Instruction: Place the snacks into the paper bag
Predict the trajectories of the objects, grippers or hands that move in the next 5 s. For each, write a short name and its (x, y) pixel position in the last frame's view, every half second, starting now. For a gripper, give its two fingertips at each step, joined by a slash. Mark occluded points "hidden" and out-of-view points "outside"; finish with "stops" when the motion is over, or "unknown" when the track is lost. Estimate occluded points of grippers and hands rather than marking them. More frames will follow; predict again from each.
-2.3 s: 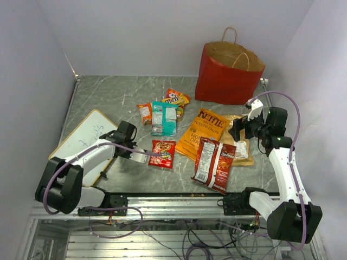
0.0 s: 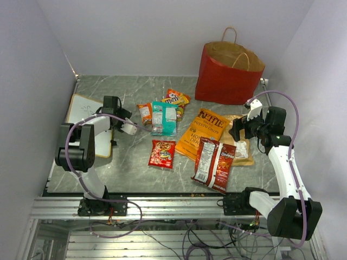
tan snack bag: (235, 140) (235, 140) (235, 140) (235, 140) (235, 140) (235, 140) (236, 139) (251, 121) (265, 104) (287, 76) (289, 42)
robot's left gripper: (119, 110)/(114, 120) (118, 103)/(122, 119) (129, 112)/(138, 124) (134, 121)/(142, 134) stops
robot's right gripper: (229, 131)/(246, 123) (226, 131)/(242, 123) (211, 130)/(224, 121) (240, 118)/(255, 114) (245, 137)/(257, 137) (239, 140)/(248, 141) (239, 139)/(241, 140) (246, 127)/(247, 127) (271, 102)/(272, 102) (299, 77)/(301, 77) (296, 48)/(298, 48)

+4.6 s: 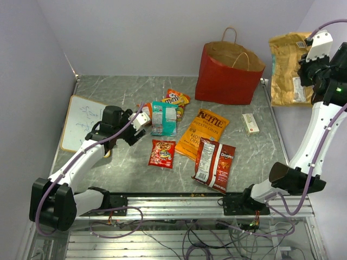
tan snack bag: (293, 69) (288, 35) (259, 28) (247, 52) (243, 69) (234, 76) (231, 77) (228, 76) (228, 74) stops
robot's right gripper: (300, 71)/(302, 71) (297, 39)/(299, 39) (269, 26)/(271, 25) (259, 53)/(260, 52) (255, 66)/(256, 65) (242, 72)/(243, 71) (236, 75)/(236, 74) (234, 74)/(235, 71) (234, 75)/(238, 68) (237, 68)/(244, 61) (249, 57)/(258, 51)

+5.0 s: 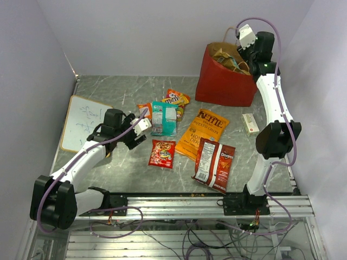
tan snack bag: (228, 73) (228, 73) (228, 73) (227, 73) (227, 73) (226, 74) (224, 78) (222, 82) (222, 82) (224, 80) (225, 79)
red paper bag: (229, 75) (229, 75) (229, 75) (228, 75) (226, 75) (226, 76) (224, 82) (222, 87) (223, 87) (224, 85) (225, 85)
robot's right gripper: (251, 56)/(260, 50) (261, 47)/(272, 42) (242, 48)/(258, 37) (215, 66)/(225, 56) (215, 70)/(223, 63) (214, 78)/(215, 77) (205, 90)/(205, 90) (203, 92)/(205, 90) (203, 89)/(209, 85) (210, 82)/(212, 81) (209, 81)/(213, 78)

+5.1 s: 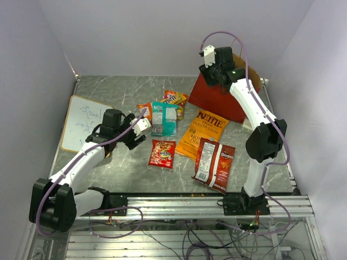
red Doritos bag: (214, 165) (214, 165) (214, 165) (214, 165) (214, 165) (214, 164) (212, 159) (204, 141) (183, 119) (177, 118) (173, 125)
robot's left gripper: (135, 127)/(142, 140) (135, 126)/(142, 140) (134, 126)/(142, 139) (131, 123)/(140, 136) (130, 122)/(139, 135) (130, 120)/(139, 134) (131, 115)/(140, 130) (154, 117)/(159, 132) (170, 111)/(174, 126) (162, 106)/(168, 124) (164, 107)/(169, 124)
robot's right gripper: (207, 81)/(214, 77) (206, 75)/(222, 64) (208, 83)/(224, 70) (208, 139)/(216, 125) (215, 152)/(222, 141) (216, 152)/(219, 147) (217, 143)/(217, 142) (210, 126)/(210, 126) (192, 111)/(192, 110) (186, 112)/(187, 111) (184, 114)/(184, 113)

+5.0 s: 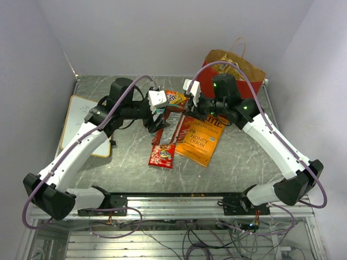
red Doritos bag: (172, 126) (170, 126) (166, 113) (161, 103) (163, 102) (162, 106) (165, 103) (173, 90) (195, 65) (227, 39) (241, 42)
robot's left gripper: (165, 108)/(170, 125) (173, 116)/(173, 117) (161, 106)/(161, 106) (160, 94)/(160, 94) (163, 95)/(163, 95) (163, 98)/(163, 98) (160, 95)/(160, 95) (149, 89)/(157, 103) (132, 92)/(146, 106) (130, 95)/(144, 108) (131, 96)/(144, 109)
robot's right gripper: (184, 114)/(184, 113) (181, 113)/(181, 113) (192, 117)/(199, 100) (184, 117)/(188, 103) (176, 119)/(176, 105) (172, 118)/(170, 110) (174, 112)/(174, 111) (189, 98)/(189, 97) (216, 73)/(217, 72) (252, 46)/(253, 45) (263, 51)/(265, 51)

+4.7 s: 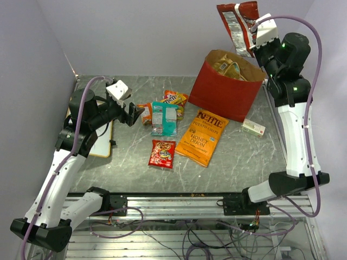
red Doritos bag: (242, 30) (239, 53) (237, 63) (234, 71) hidden hidden hidden hidden hidden hidden hidden
robot's left gripper: (131, 95)/(144, 108) (131, 96)/(144, 109) (131, 97)/(144, 110) (132, 97)/(145, 110) (132, 97)/(144, 110) (132, 98)/(145, 111) (131, 98)/(144, 111) (131, 99)/(145, 111) (160, 120)/(169, 133) (186, 123)/(193, 133) (190, 126)/(198, 135)
robot's right gripper: (261, 44)/(263, 43) (258, 57)/(260, 56) (250, 73)/(251, 72) (246, 83)/(247, 82) (243, 84)/(243, 82) (243, 84)/(245, 80) (252, 78)/(259, 69) (245, 84)/(258, 73) (220, 141)/(230, 128) (231, 132)/(246, 122) (232, 132)/(247, 123)

